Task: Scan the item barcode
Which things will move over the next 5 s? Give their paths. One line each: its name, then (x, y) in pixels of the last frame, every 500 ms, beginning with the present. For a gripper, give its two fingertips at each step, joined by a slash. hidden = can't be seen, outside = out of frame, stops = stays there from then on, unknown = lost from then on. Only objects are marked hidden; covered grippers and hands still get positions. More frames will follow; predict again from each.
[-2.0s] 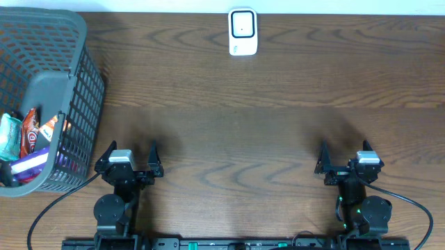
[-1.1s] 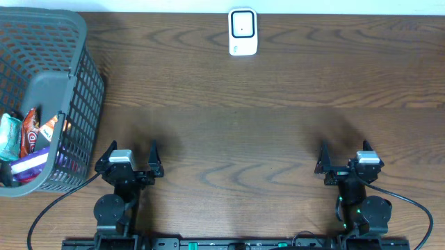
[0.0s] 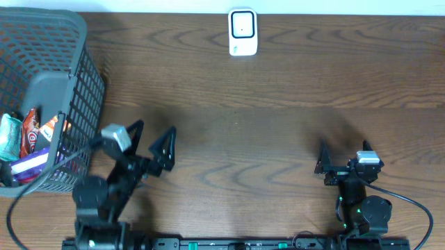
left gripper: (142, 120)/(174, 127) (140, 108)/(165, 108) (139, 96)/(156, 90) (138, 97)/(154, 93) (101, 64)/(113, 65) (60, 46)/(75, 48) (19, 47)/(38, 52) (9, 85)/(29, 88) (17, 139)/(36, 135) (28, 154)/(46, 142) (29, 167)/(38, 151)

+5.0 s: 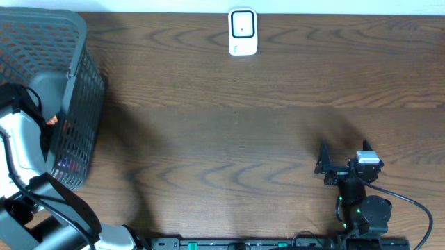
purple and red packet: (38, 165) (17, 94) (143, 78) (200, 84) (205, 95) (205, 101) (218, 101) (234, 101) (241, 101) (246, 106) (250, 106)
left gripper: (29, 167)/(38, 151) (6, 94)/(21, 97) (137, 71)/(145, 95) (200, 74)/(203, 98) (200, 78)/(203, 97) (189, 71)/(194, 90) (215, 80)/(210, 104) (216, 73)/(219, 96) (225, 85)/(227, 106) (232, 90)/(230, 112) (237, 87)/(237, 106)

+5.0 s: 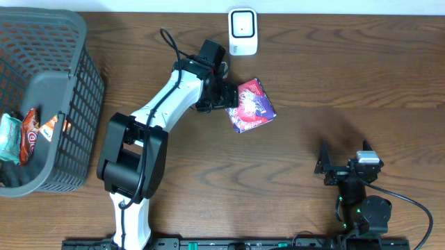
purple and red packet: (250, 106) (251, 106) (260, 113) (264, 116) (263, 116) (259, 114) stops
left gripper: (237, 87)/(237, 106) (239, 86)/(237, 105) (242, 79)/(247, 99) (248, 85)/(254, 104) (253, 95)/(255, 114) (245, 82)/(242, 103) (213, 55)/(211, 72) (116, 73)/(119, 75) (39, 91)/(48, 83) (41, 111)/(57, 106) (42, 118)/(59, 114)

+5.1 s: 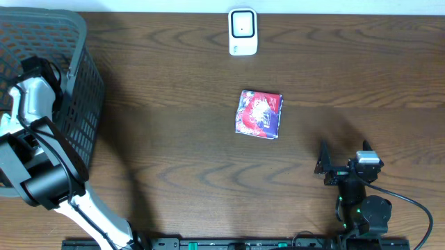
small orange tissue pack: hidden (51, 132) hidden hidden (53, 136) (53, 136) (53, 136) hidden hidden (223, 141) (218, 153)
left gripper: (42, 119)/(58, 115) (42, 108)/(60, 104) (42, 117)/(59, 111) (42, 122)/(58, 117) (44, 122)/(60, 116) (43, 121)/(59, 115) (43, 126)/(57, 122) (28, 89)/(42, 90) (116, 84)/(131, 86) (216, 110)/(233, 110) (210, 136)/(233, 132)

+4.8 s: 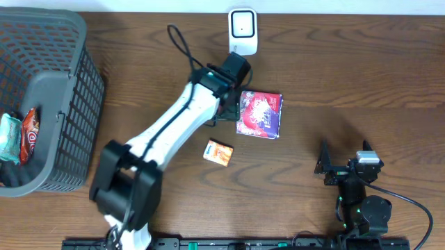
purple and red packet: (259, 114) (259, 114) (260, 113) (269, 107) stops
small orange tissue pack: (218, 153) (218, 153) (227, 141) (239, 122) stops
red-orange snack bar: (29, 135) (29, 135) (29, 135) (29, 135) (29, 135) hidden hidden hidden hidden hidden (75, 31)
left gripper: (220, 118)/(238, 119) (196, 162)/(226, 153) (213, 144)/(233, 147) (229, 115)/(234, 135) (234, 94)/(238, 111) (70, 38)/(89, 59) (24, 111)/(40, 108) (28, 127)/(44, 119) (37, 113)/(54, 106) (51, 79)/(67, 76) (64, 45)/(79, 46)

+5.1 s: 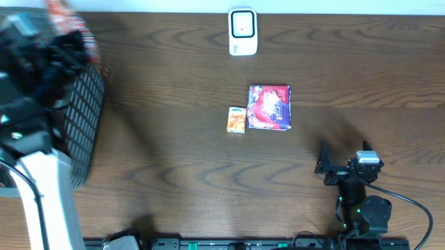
red-orange snack bar: (75, 31) (171, 73) (213, 100) (216, 106) stops
teal wipes packet: hidden (12, 138) (12, 138) hidden hidden hidden hidden hidden (59, 47) (134, 79) (194, 106)
left gripper: (67, 38)/(82, 40) (163, 78)/(178, 80) (205, 92)/(224, 95) (116, 102)/(137, 104) (21, 118)/(43, 116) (14, 125)/(38, 118) (16, 108)/(40, 102) (26, 74)/(47, 73) (49, 53)/(69, 55) (127, 81)/(150, 82) (189, 104)/(214, 103)

